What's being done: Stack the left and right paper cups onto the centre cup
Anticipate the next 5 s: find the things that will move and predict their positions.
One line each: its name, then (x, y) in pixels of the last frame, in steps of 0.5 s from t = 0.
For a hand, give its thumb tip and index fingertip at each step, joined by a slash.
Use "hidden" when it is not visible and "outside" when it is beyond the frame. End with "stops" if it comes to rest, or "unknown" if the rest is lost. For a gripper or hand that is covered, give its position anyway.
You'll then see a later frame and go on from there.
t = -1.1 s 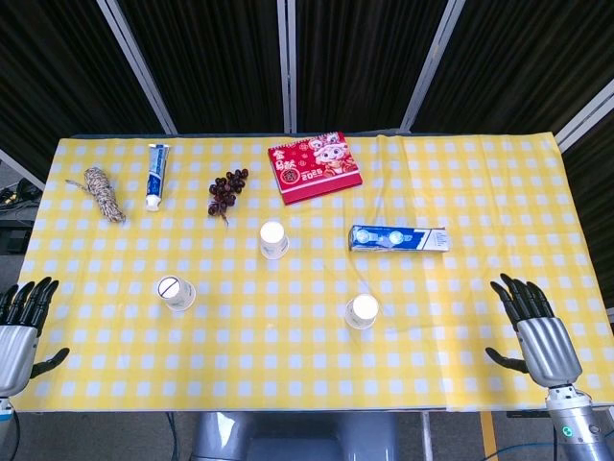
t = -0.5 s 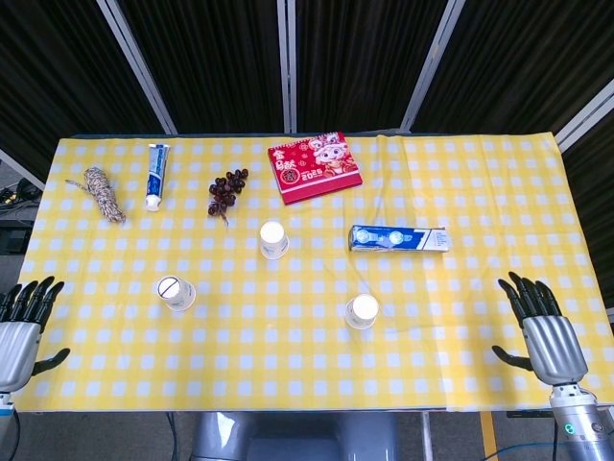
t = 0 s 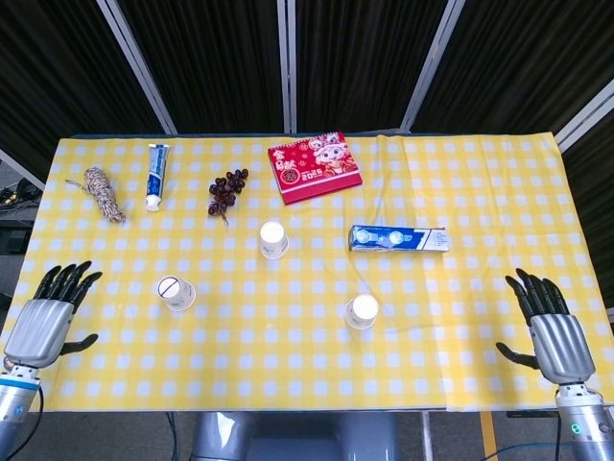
white paper cup with black line: (177, 293) (177, 293) (177, 293) (180, 286) (186, 275) (228, 244) (268, 230) (272, 233) stops
left robot hand: (97, 335)/(101, 273) (131, 321)/(146, 275) (153, 311)/(168, 266) (166, 294)/(178, 264) (172, 282)/(183, 255) (213, 251)/(225, 223) (255, 236)/(266, 209) (260, 237)/(272, 208) (248, 242)/(263, 198) (170, 272)/(177, 212) (113, 305)/(112, 237)
right robot hand: (497, 344)/(507, 277) (496, 346)/(505, 279) (496, 345)/(507, 278) (498, 344)/(509, 276) (497, 344)/(508, 277) (508, 337)/(523, 270) (518, 331)/(537, 265) (520, 328)/(541, 263) (521, 328)/(543, 264) (507, 328)/(524, 263) (465, 326)/(469, 268)

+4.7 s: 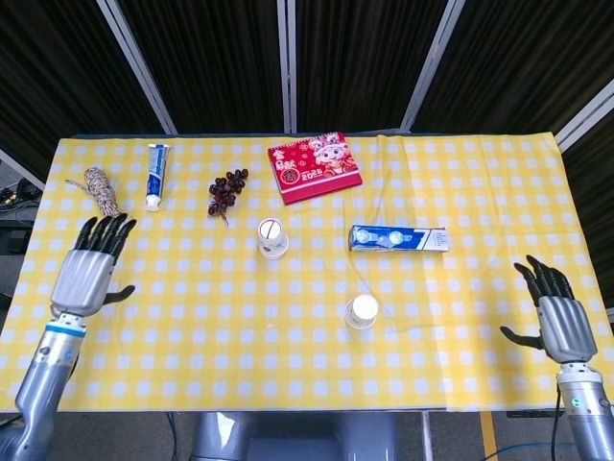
white paper cup: (362, 311) (362, 311) (362, 311) (362, 311) (357, 308) (331, 274) (305, 241) (283, 228) (274, 228) stops
left robot hand: (133, 287)/(135, 221) (100, 317)/(97, 248) (93, 324)/(89, 255) (95, 324)/(90, 255) (93, 323)/(88, 253) (91, 321)/(85, 251) (92, 319)/(86, 250) (89, 316)/(81, 247) stops
right robot hand: (501, 327)/(514, 263) (441, 325)/(439, 272) (390, 334)/(382, 287) (374, 327)/(365, 290) (365, 318)/(357, 289) (341, 286)/(331, 255) (314, 253)/(305, 222) (292, 238)/(284, 208) (282, 238)/(274, 209) (278, 238)/(271, 208) (281, 239)/(273, 198)

